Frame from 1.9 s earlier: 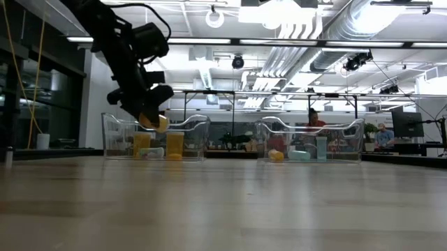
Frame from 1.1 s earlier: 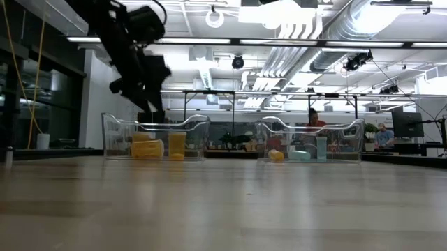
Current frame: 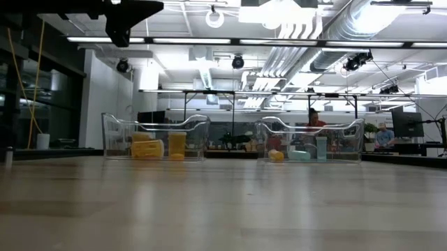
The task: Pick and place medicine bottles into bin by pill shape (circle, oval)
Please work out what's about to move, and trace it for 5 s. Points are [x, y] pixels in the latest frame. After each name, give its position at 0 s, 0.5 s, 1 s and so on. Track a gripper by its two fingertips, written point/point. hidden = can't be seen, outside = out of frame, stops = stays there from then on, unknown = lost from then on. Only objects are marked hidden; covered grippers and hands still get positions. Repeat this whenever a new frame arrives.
clear bottle with red pills: hidden hidden hidden hidden hidden hidden [239, 81] [215, 73] [192, 64] [187, 63] [188, 64]
robot's left gripper: [163, 3]/outside [164, 3]/outside [164, 3]/outside [164, 3]/outside [164, 3]/outside [164, 3]/outside [165, 10]/outside [163, 44]/[155, 27] [185, 72]/[177, 57] [200, 70]/[194, 54] [198, 72]/[196, 67]
robot's right gripper: outside outside outside outside outside outside [233, 70]/[238, 69] [204, 66]/[206, 71] [199, 55]/[200, 60] stops

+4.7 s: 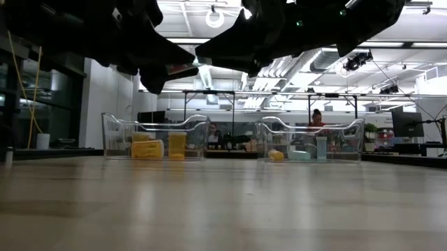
clear bottle with red pills: [187, 63] [188, 65] [186, 70] [172, 95] [158, 119] [150, 133] hidden hidden hidden hidden hidden
robot's left gripper: [199, 70]/[195, 60] [198, 72]/[196, 66] [195, 77]/[194, 72] [161, 71]/[165, 69] [150, 126]/[154, 125] [148, 135]/[155, 136] [173, 85]/[182, 78] [156, 37]/[153, 18] [154, 31]/[149, 10] stops
robot's right gripper: [198, 53]/[199, 58] [198, 54]/[200, 59] [196, 44]/[203, 56] [197, 39]/[204, 52] [197, 43]/[205, 55] [198, 45]/[205, 57] [198, 45]/[205, 57] [198, 30]/[203, 43] [302, 25]/[301, 53] outside outside

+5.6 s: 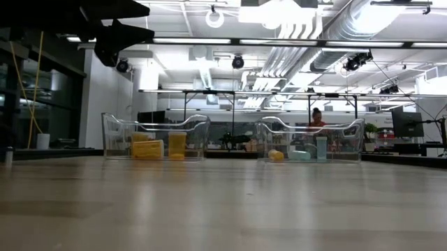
robot's right gripper: outside outside outside outside outside outside outside outside outside outside [342, 142]/[346, 140]

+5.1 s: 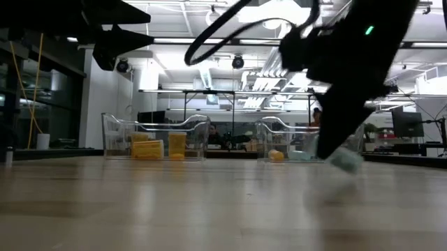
teal medicine bottle: [336, 155] [256, 109] [237, 48] [267, 82] [296, 115] [298, 139] [295, 156] stops
robot's left gripper: [154, 38]/[151, 18] [154, 43]/[152, 23] [177, 33]/[174, 12] [180, 31]/[177, 10] [180, 31]/[177, 10] [180, 32]/[177, 10] [178, 31]/[175, 10] [159, 31]/[156, 14] [140, 49]/[139, 48] [126, 70]/[126, 70] [122, 81]/[122, 81]
robot's right gripper: [325, 156]/[328, 153] [248, 108]/[252, 112] [233, 40]/[234, 47] [237, 49]/[240, 54] [287, 106]/[293, 107] [292, 128]/[300, 130] [277, 101]/[288, 107] [272, 26]/[272, 40] [274, 26]/[273, 41] stops

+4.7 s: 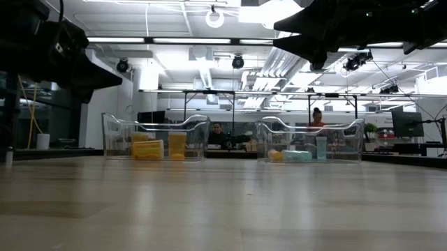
robot's left gripper: [121, 83]/[121, 83] [122, 81]/[122, 81] [122, 81]/[122, 81] [122, 81]/[122, 81] [120, 70]/[120, 70] [115, 53]/[115, 53] stops
robot's right gripper: [274, 26]/[273, 41] [293, 33]/[291, 41] [341, 48]/[340, 48] [358, 58]/[358, 58] [357, 60]/[357, 60] [361, 54]/[361, 54] stops

